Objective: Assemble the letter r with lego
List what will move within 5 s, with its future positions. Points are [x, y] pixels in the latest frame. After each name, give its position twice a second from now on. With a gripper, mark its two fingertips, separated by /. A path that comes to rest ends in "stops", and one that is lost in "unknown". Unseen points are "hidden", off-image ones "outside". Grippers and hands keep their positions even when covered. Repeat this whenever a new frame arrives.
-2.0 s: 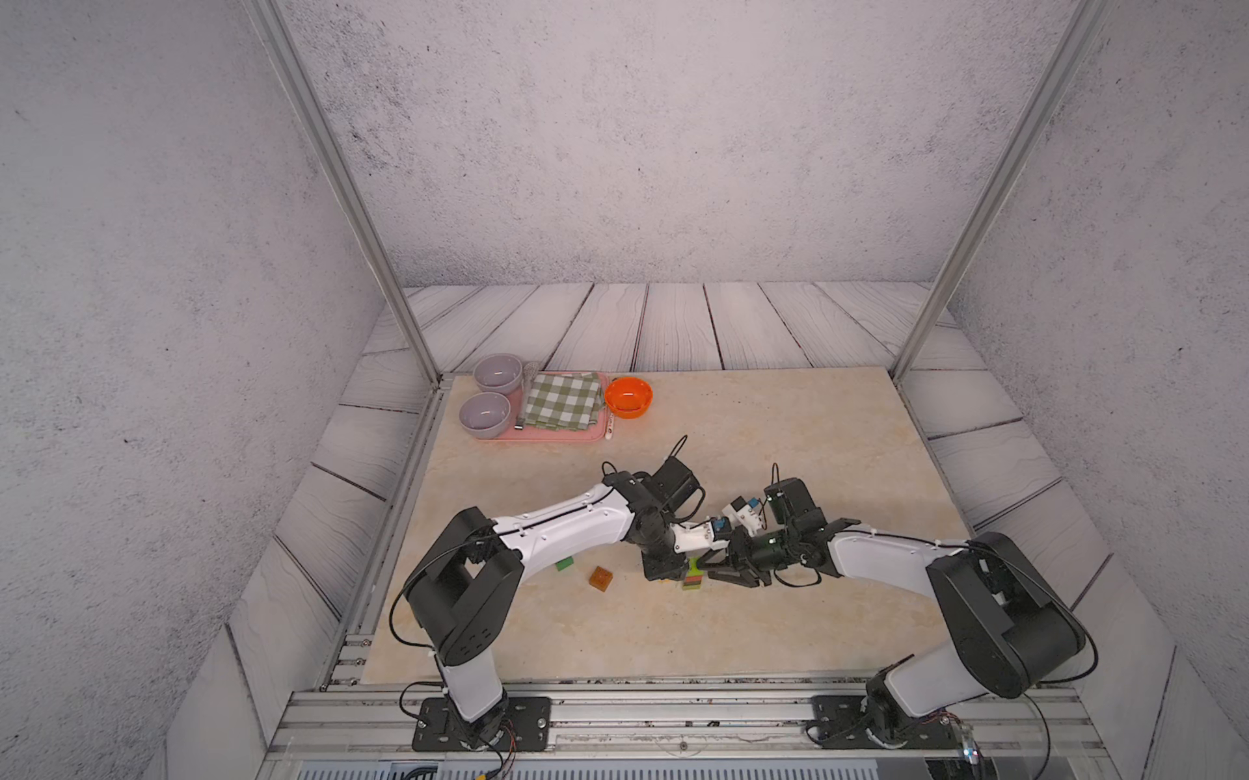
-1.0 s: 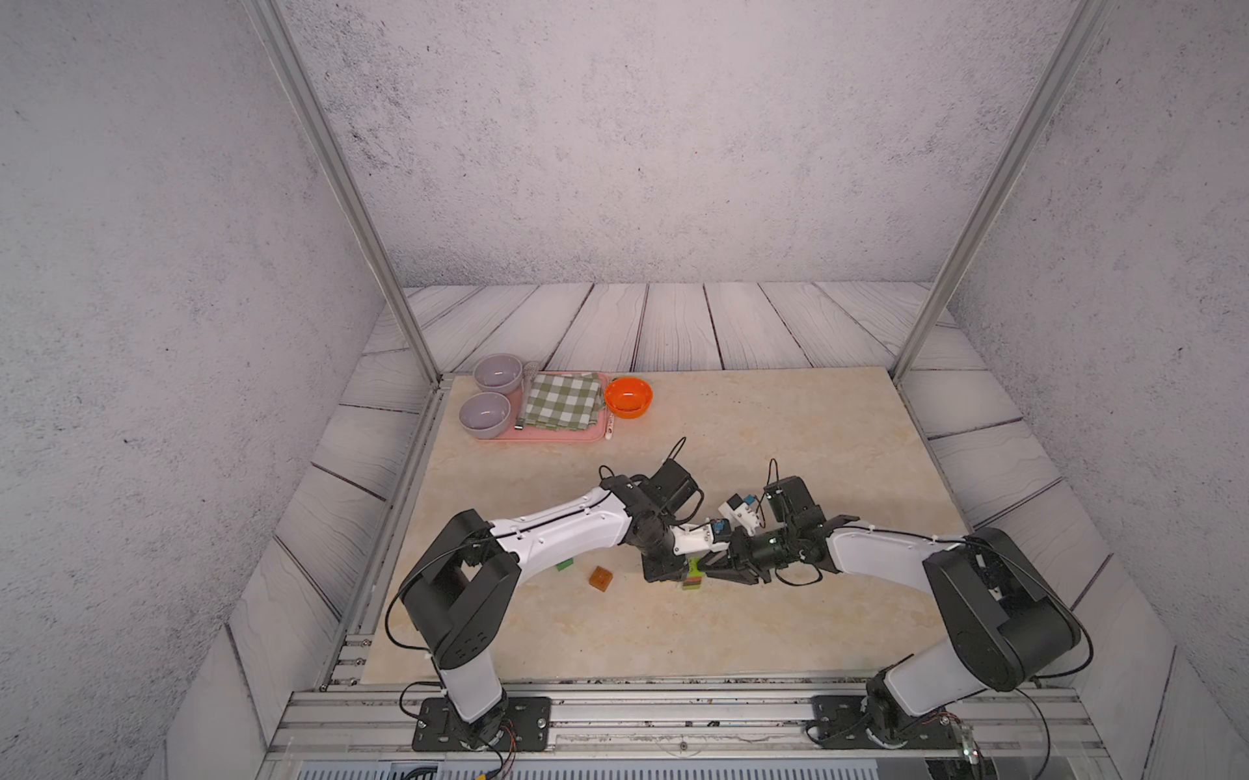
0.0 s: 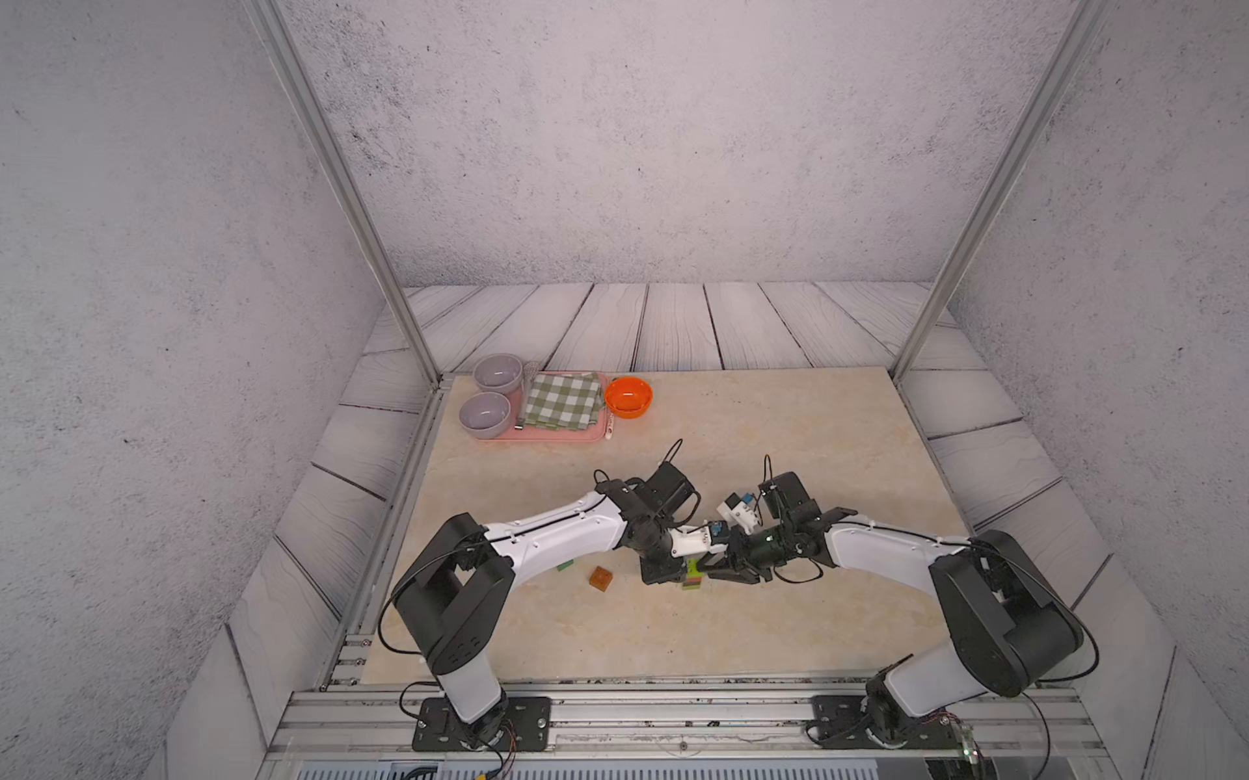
long lime lego brick with yellow end: [691, 564] [688, 560] [687, 562] [687, 565] [687, 565] [689, 565] [690, 565] [690, 567] [665, 581] stops
robot's left gripper: [679, 562]/[681, 579] [674, 554]/[677, 571] [672, 565]/[674, 582] [674, 566]/[677, 583] [675, 566]/[678, 583] [674, 566]/[677, 583] [675, 567]/[677, 584] [680, 553]/[686, 587] [679, 526]/[692, 571] [610, 526]/[654, 538] [606, 550]/[645, 547]
robot's right gripper: [698, 569]/[708, 576] [698, 564]/[710, 571] [695, 561]/[708, 569] [692, 572]/[705, 579] [694, 575]/[705, 582] [694, 577]/[701, 582] [695, 579]/[700, 582] [714, 559]/[734, 569] [733, 566]/[756, 574] [700, 563]/[740, 571] [668, 567]/[707, 589]

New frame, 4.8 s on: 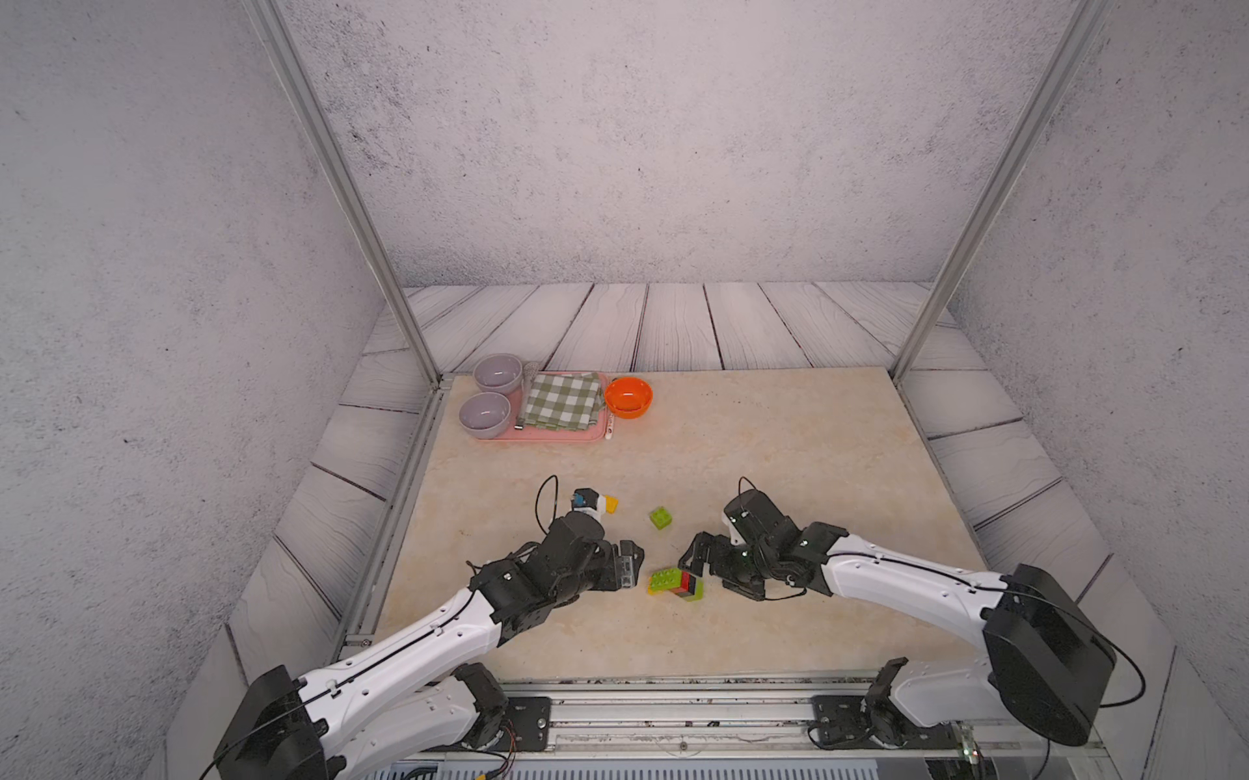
long lime lego brick with yellow end: [663, 581] [656, 579] [654, 578] [658, 579] [662, 562] [695, 536] [695, 538] [695, 535] [697, 537] [698, 546] [697, 562]
red, black and lime lego stack: [689, 585] [681, 583] [679, 581] [679, 583] [683, 573] [714, 546] [716, 548] [716, 548] [716, 549] [712, 559] [703, 580]
robot's left gripper: [600, 554]/[641, 553] [608, 550]/[647, 546] [603, 543]/[641, 540] [601, 541]/[640, 540] [597, 508]/[641, 538] [665, 501]/[679, 564] [697, 512]/[703, 573] [707, 507]/[712, 550] [712, 525]/[714, 551] [707, 530]/[710, 552] [700, 562]/[703, 579]
robot's right gripper: [680, 565]/[721, 583] [662, 565]/[698, 588] [659, 567]/[691, 588] [658, 574]/[686, 591] [667, 558]/[690, 576] [713, 535]/[724, 551] [715, 537]/[722, 552] [715, 536]/[722, 552] [714, 536]/[721, 552] [727, 524]/[749, 540] [777, 530]/[821, 545]

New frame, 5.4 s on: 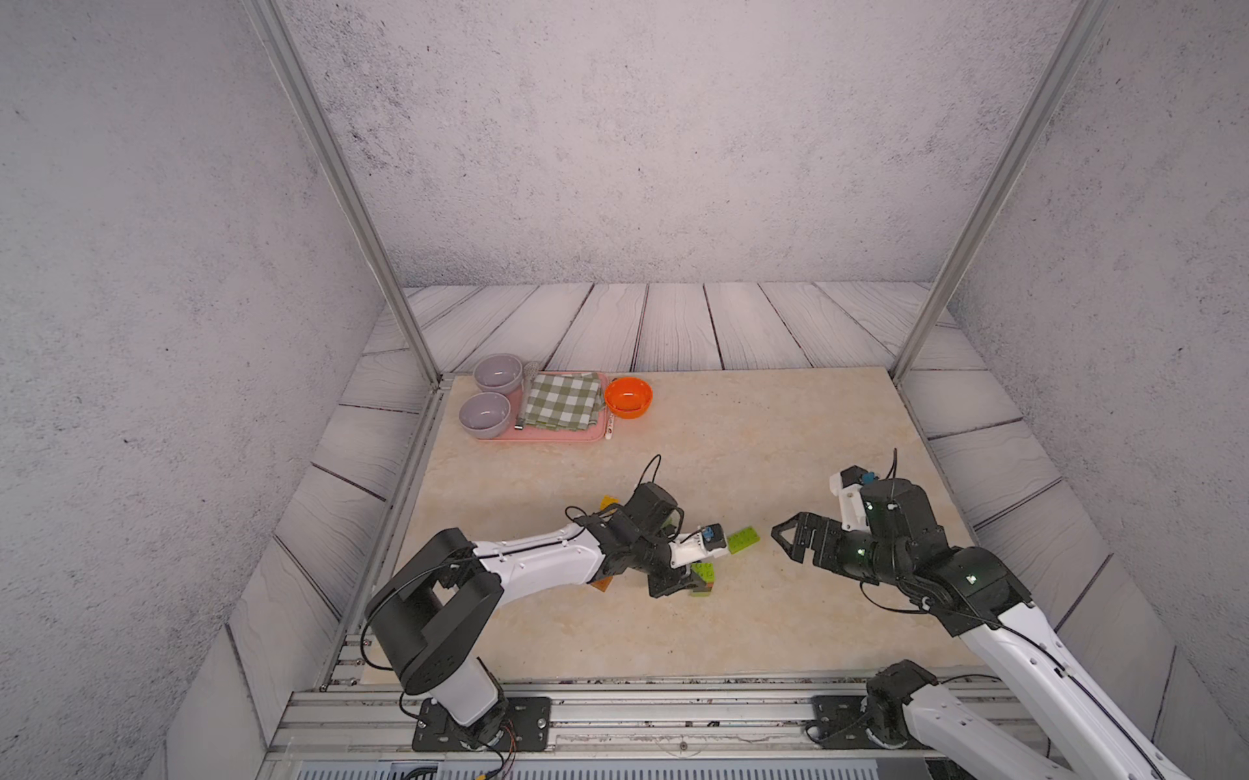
long lime lego brick with yellow end: [699, 567] [701, 569] [699, 573] [696, 576] [693, 577] [693, 577] [693, 577] [693, 579] [691, 576] [694, 550] [702, 487]
red, black and lime lego stack: [703, 583] [705, 583] [706, 585] [706, 585] [706, 585] [706, 585] [706, 585] [706, 587] [705, 585] [701, 568] [704, 506]
robot's left gripper: [700, 567]/[703, 585] [705, 566]/[708, 584] [704, 567]/[708, 590] [707, 540]/[716, 588] [640, 509]/[676, 551] [621, 499]/[660, 537] [586, 484]/[628, 514] [584, 486]/[626, 516] [583, 487]/[625, 516] [577, 490]/[621, 515] [553, 480]/[605, 484]
robot's right gripper: [774, 532]/[818, 546] [772, 537]/[816, 552] [772, 538]/[816, 552] [764, 551]/[806, 554] [709, 585]/[735, 560] [697, 576]/[714, 535] [711, 612]/[717, 562] [707, 601]/[711, 563] [702, 594]/[704, 573] [698, 585]/[701, 570] [699, 490]/[707, 485]

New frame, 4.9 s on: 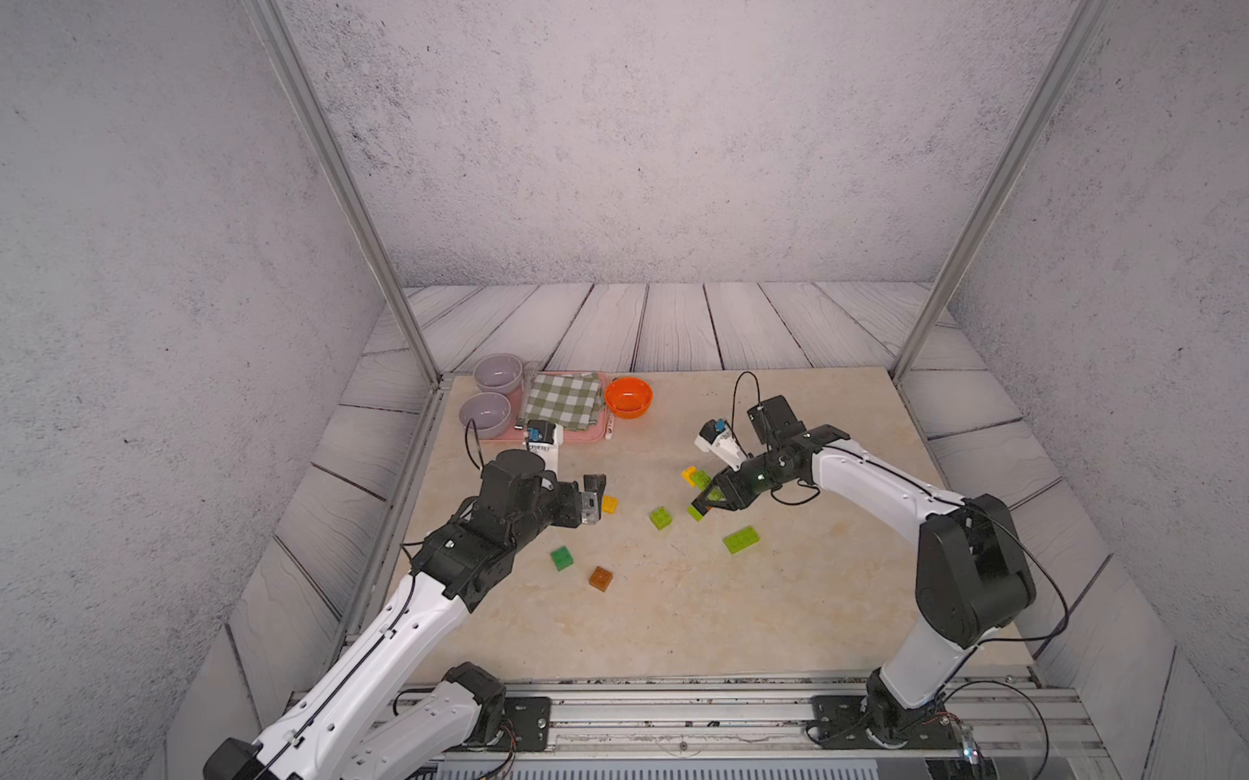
long lime lego brick with yellow end: [703, 484] [701, 497] [699, 510] [706, 504] stops
robot's left gripper: [551, 475]/[603, 480] [550, 500]/[602, 502] [572, 519]/[619, 522] [575, 519]/[622, 522] [579, 524]/[626, 529] [609, 542]/[651, 550] [567, 554]/[613, 556] [583, 575]/[615, 580] [592, 579]/[612, 583] [630, 585]/[648, 589] [666, 592]/[684, 594]
robot's right gripper: [700, 502]/[708, 495] [693, 498]/[700, 497] [698, 512]/[708, 512] [707, 508]/[721, 504] [720, 486]/[742, 478] [761, 524]/[783, 528] [714, 533]/[736, 527] [739, 517]/[763, 510] [743, 522]/[767, 515] [768, 515]/[821, 522] [784, 524]/[838, 528]

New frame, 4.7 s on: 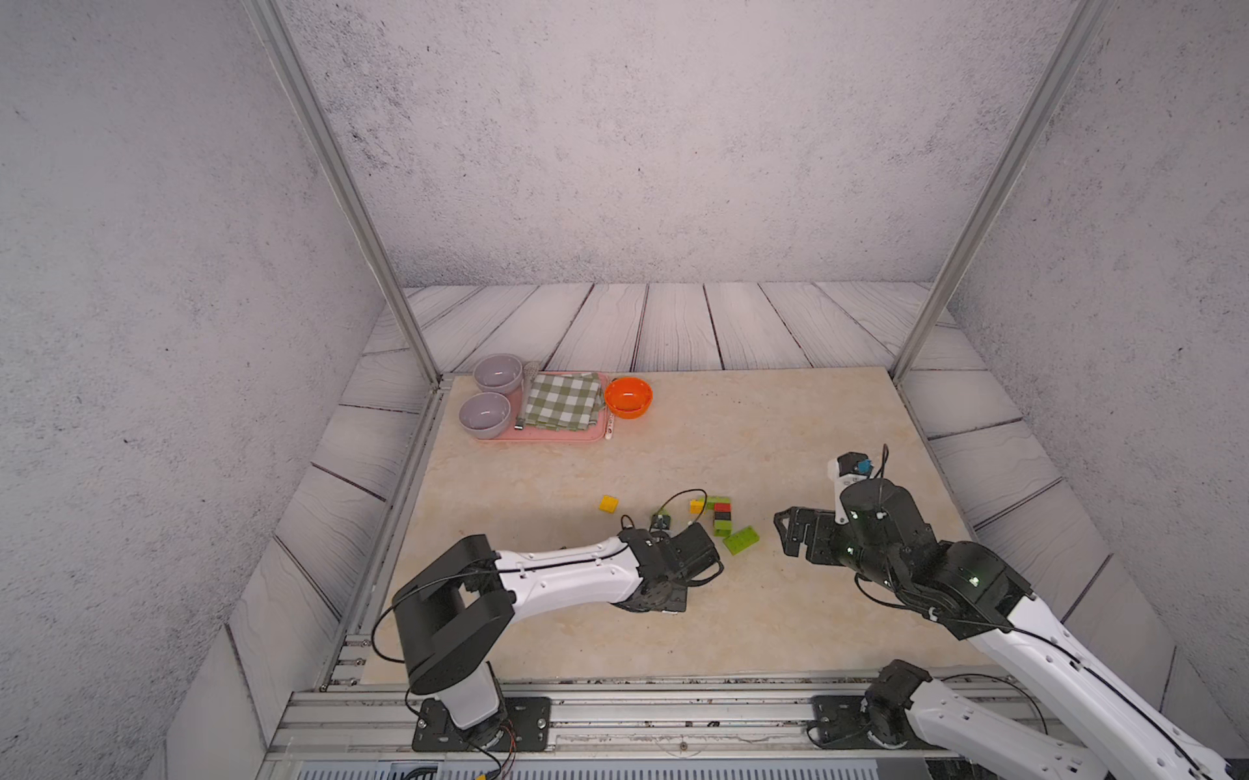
robot's left gripper: [649, 593]/[667, 595] [668, 596]/[685, 598] [664, 599]/[693, 601] [625, 534]/[671, 536] [534, 577]/[569, 559] [550, 563]/[575, 547] [554, 565]/[573, 553] [557, 563]/[572, 554] [602, 567]/[620, 565] [652, 592]/[671, 591] [669, 596]/[687, 597]
robot's right gripper: [778, 517]/[831, 522] [786, 525]/[841, 529] [786, 525]/[841, 529] [757, 535]/[806, 527] [655, 528]/[700, 509] [644, 530]/[687, 513] [646, 530]/[688, 513] [651, 529]/[694, 512] [738, 540]/[783, 547] [747, 561]/[782, 570] [751, 568]/[784, 576]

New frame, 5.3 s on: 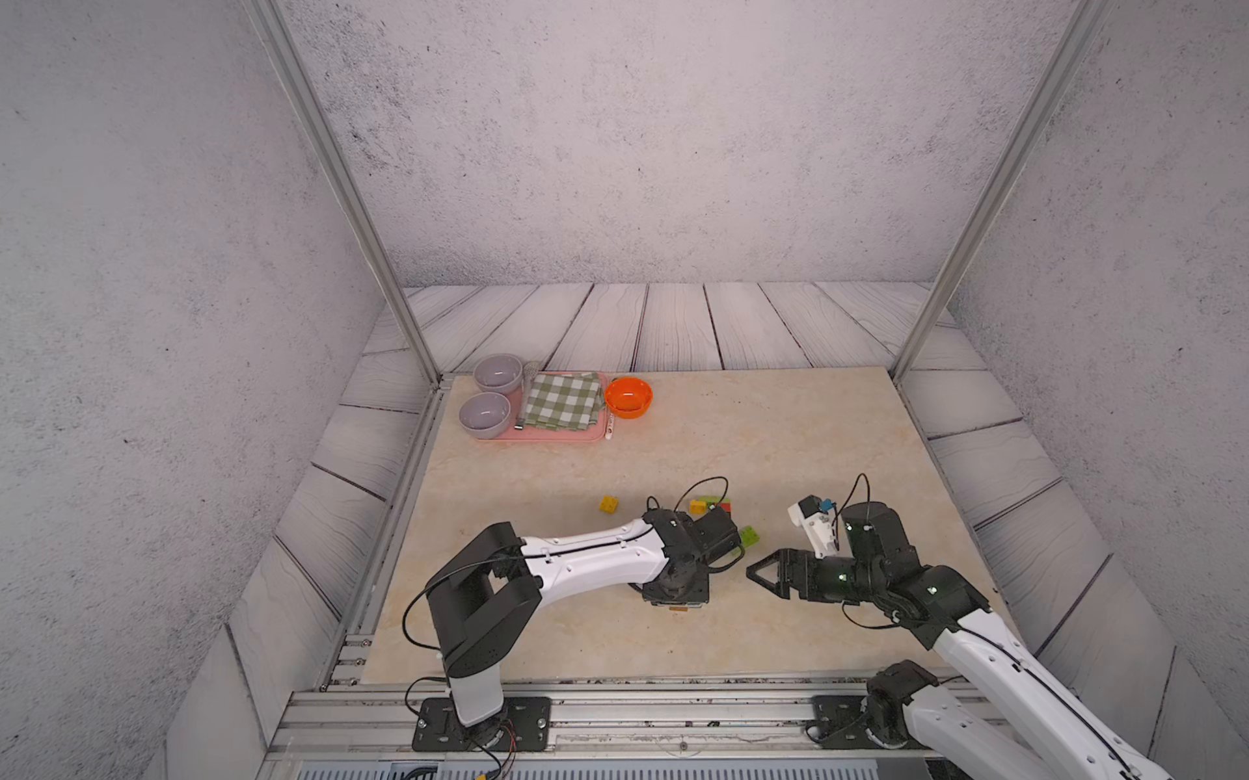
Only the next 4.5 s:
robot's left gripper: [670, 596]/[689, 597] [672, 595]/[691, 597] [673, 596]/[692, 597] [673, 595]/[691, 597] [673, 595]/[691, 597] [673, 596]/[691, 598] [669, 599]/[688, 601] [670, 600]/[688, 604] [670, 600]/[690, 604] [669, 568]/[719, 575]

